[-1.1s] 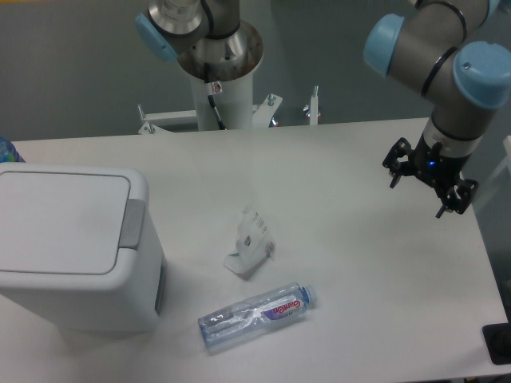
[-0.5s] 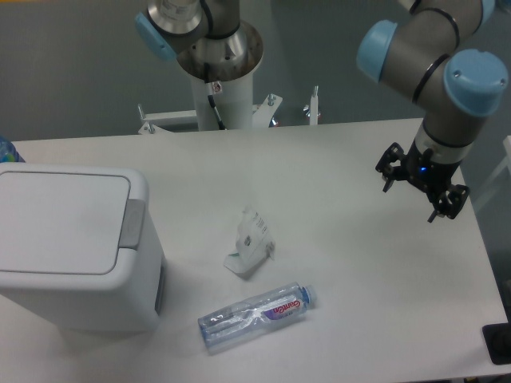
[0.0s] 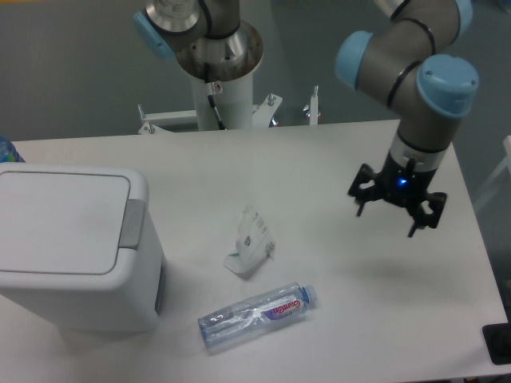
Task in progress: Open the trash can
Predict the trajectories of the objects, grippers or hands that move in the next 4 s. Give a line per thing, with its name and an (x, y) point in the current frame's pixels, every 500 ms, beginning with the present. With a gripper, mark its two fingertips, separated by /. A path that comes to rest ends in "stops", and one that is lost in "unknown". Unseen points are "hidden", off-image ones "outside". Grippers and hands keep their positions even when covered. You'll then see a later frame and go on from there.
white trash can lid: (61, 222) (61, 222) (61, 222) (61, 222) (61, 222) (56, 219) (10, 198) (5, 195) (5, 195)
gripper: (411, 234)/(364, 216) (355, 248)/(303, 234) (274, 241)/(217, 220) (211, 238)/(154, 214) (204, 247)/(146, 222) (193, 253)/(137, 228) (193, 254)/(138, 228) (201, 253)/(143, 228) (311, 253)/(254, 238)

